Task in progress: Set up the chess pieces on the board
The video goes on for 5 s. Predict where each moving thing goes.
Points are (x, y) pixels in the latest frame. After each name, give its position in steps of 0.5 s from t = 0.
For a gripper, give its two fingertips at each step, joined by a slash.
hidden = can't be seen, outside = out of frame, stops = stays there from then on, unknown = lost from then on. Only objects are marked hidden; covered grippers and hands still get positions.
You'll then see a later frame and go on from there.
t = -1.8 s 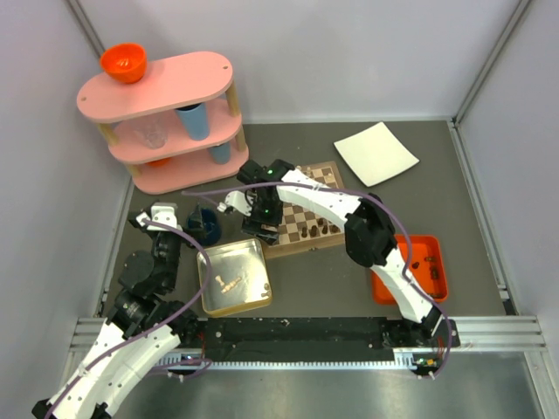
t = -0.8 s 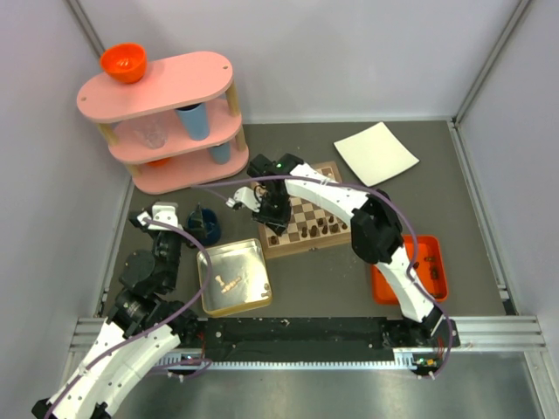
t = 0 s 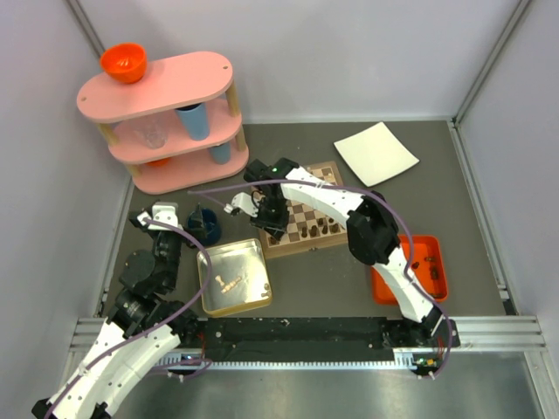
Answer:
robot's left gripper: (160, 199)/(199, 201) (160, 199)/(199, 201) (161, 199)/(199, 201) (188, 198)/(223, 208) (213, 202)/(243, 217) stops
robot's right gripper: (278, 240)/(278, 236) (278, 239)/(278, 236) (290, 217)/(291, 210) (367, 217)/(377, 198) (390, 254)/(405, 241) (388, 269)/(394, 248) (384, 275)/(389, 253) (384, 276)/(389, 255) (385, 271)/(390, 256) (384, 268)/(388, 256) (382, 268)/(384, 260)

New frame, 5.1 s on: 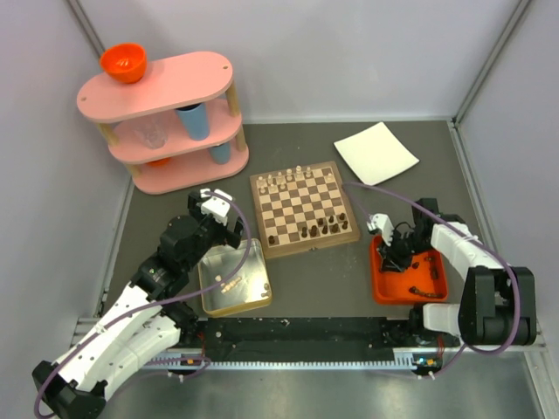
dark chess pawn: (382, 269) (385, 262) (372, 218) (281, 215) (268, 224) (269, 227) stops
robot's left gripper: (216, 203)/(245, 219) (216, 202)/(245, 219) (205, 199)/(237, 213) (174, 198)/(211, 204) stops
robot's right gripper: (381, 269)/(383, 264) (385, 260)/(385, 260) (377, 216)/(377, 216) (279, 214)/(279, 214) (267, 222)/(267, 222) (267, 225)/(267, 225) (268, 227)/(268, 227) (268, 229)/(269, 228) (268, 231)/(269, 227) (268, 229)/(271, 217) (310, 212)/(314, 198)

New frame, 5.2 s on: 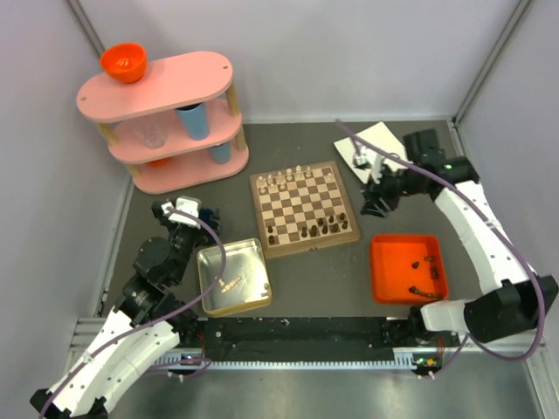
dark chess pawn: (416, 264) (416, 264) (416, 264) (416, 264) (416, 264) (416, 260) (406, 240) (343, 217) (279, 214) (280, 220) (281, 226)
robot's left gripper: (183, 197)/(219, 206) (193, 198)/(227, 209) (194, 198)/(228, 210) (194, 198)/(228, 211) (194, 198)/(228, 211) (194, 198)/(228, 211) (195, 198)/(228, 211) (192, 198)/(226, 210) (184, 197)/(219, 207) stops
robot's right gripper: (359, 212)/(364, 198) (405, 259)/(414, 252) (414, 265)/(421, 261) (416, 263)/(420, 261) (415, 265)/(419, 263) (417, 265)/(418, 265) (418, 236)/(419, 236) (340, 212)/(340, 211) (277, 212)/(277, 211) (280, 220)/(281, 219) (281, 227)/(281, 226)

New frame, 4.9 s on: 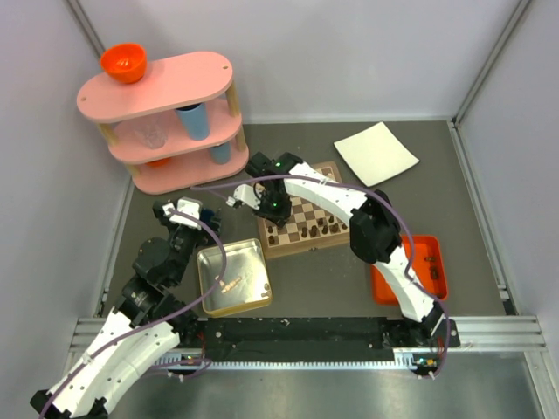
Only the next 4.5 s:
robot's left gripper: (184, 197)/(219, 207) (184, 197)/(219, 207) (184, 197)/(219, 207) (184, 197)/(219, 207) (183, 197)/(218, 207) (183, 197)/(219, 207) (189, 198)/(223, 208) (192, 199)/(225, 209) (197, 178)/(231, 184) (207, 184)/(238, 192)
robot's right gripper: (281, 226)/(281, 225) (282, 228)/(282, 227) (281, 231)/(282, 224) (279, 229)/(280, 217) (281, 212)/(283, 197) (293, 195)/(297, 180) (321, 186)/(327, 171) (377, 173)/(397, 158) (404, 176)/(433, 172) (419, 164)/(450, 171)

